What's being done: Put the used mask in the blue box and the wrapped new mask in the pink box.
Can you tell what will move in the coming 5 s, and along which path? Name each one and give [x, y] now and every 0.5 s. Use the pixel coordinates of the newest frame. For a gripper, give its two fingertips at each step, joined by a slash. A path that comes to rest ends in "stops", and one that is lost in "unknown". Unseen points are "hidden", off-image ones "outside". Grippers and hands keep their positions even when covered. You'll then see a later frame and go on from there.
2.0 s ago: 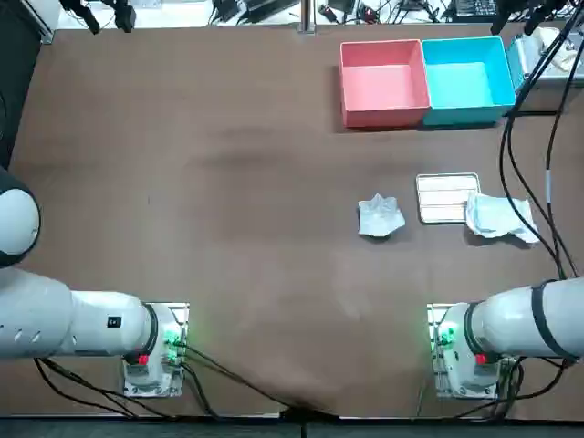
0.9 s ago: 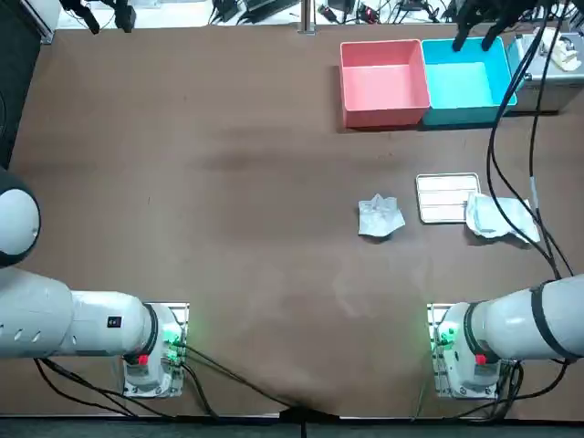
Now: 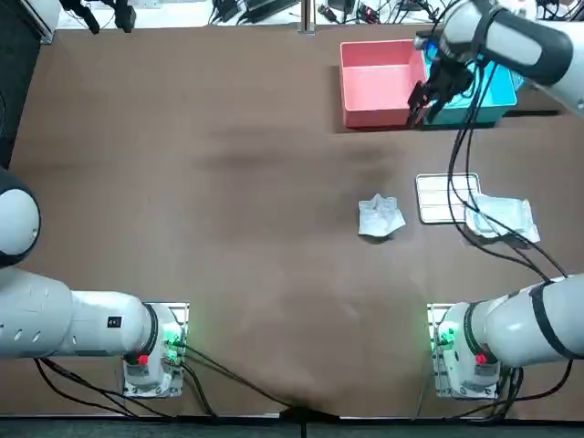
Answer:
crumpled used mask: [381, 216] [381, 216] [381, 216] [381, 216] [381, 216] [381, 210] [384, 174] [387, 138] [417, 69] [437, 50] [452, 56]
right gripper: [410, 127]/[429, 122] [400, 165]/[421, 157] [392, 186]/[412, 176] [391, 195]/[405, 188] [389, 205]/[399, 199] [389, 207]/[395, 203] [395, 171]/[401, 169] [401, 136]/[407, 135] [433, 71]/[438, 72] [451, 54]/[457, 55] [464, 60]/[469, 62]

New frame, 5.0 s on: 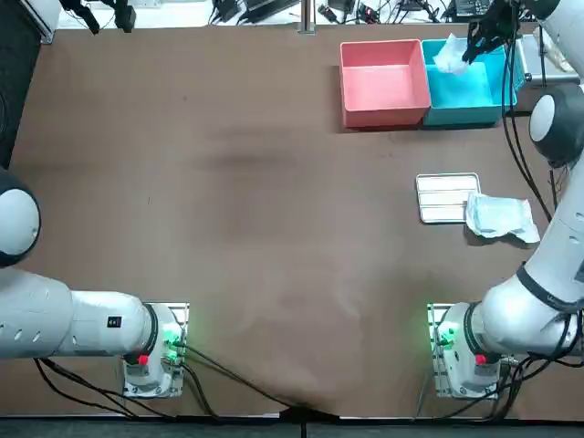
crumpled used mask: [452, 56] [457, 76] [457, 85] stops
right gripper: [464, 60]/[469, 62] [469, 78]/[474, 81] [468, 78]/[482, 82] [475, 56]/[499, 60] [461, 88]/[490, 85] [461, 130]/[491, 126] [468, 184]/[496, 175] [472, 207]/[496, 200] [474, 214]/[495, 207] stops

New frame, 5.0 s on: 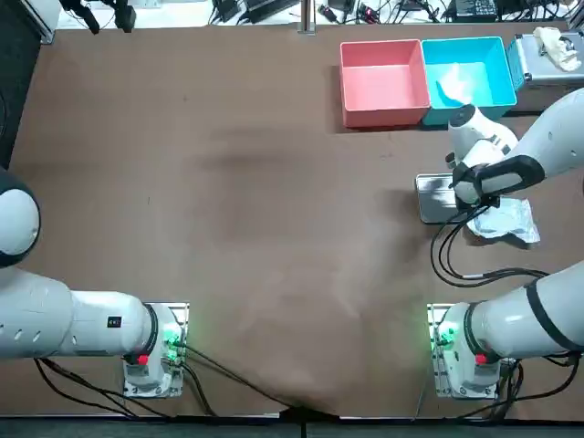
plastic-wrapped new mask: [501, 217] [506, 222] [504, 222] [495, 201] [481, 140] [450, 89] [419, 59] [404, 71] [398, 82] [390, 90] [385, 95]
right gripper: [476, 214]/[496, 207] [481, 218]/[493, 214] [485, 215]/[490, 214] [487, 190]/[493, 188] [476, 122]/[482, 121] [452, 69]/[457, 68] [425, 41]/[431, 41] [409, 57]/[415, 57] [398, 75]/[405, 75] [388, 73]/[406, 72] [394, 48]/[420, 48]

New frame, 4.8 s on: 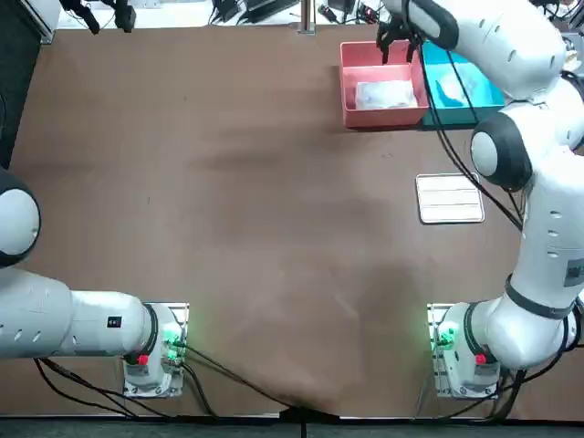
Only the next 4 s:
right gripper: [384, 63]/[409, 61] [413, 19]/[442, 22] [446, 19]/[474, 15] [465, 18]/[497, 19] [479, 30]/[512, 31] [493, 42]/[527, 43] [498, 47]/[532, 48] stops

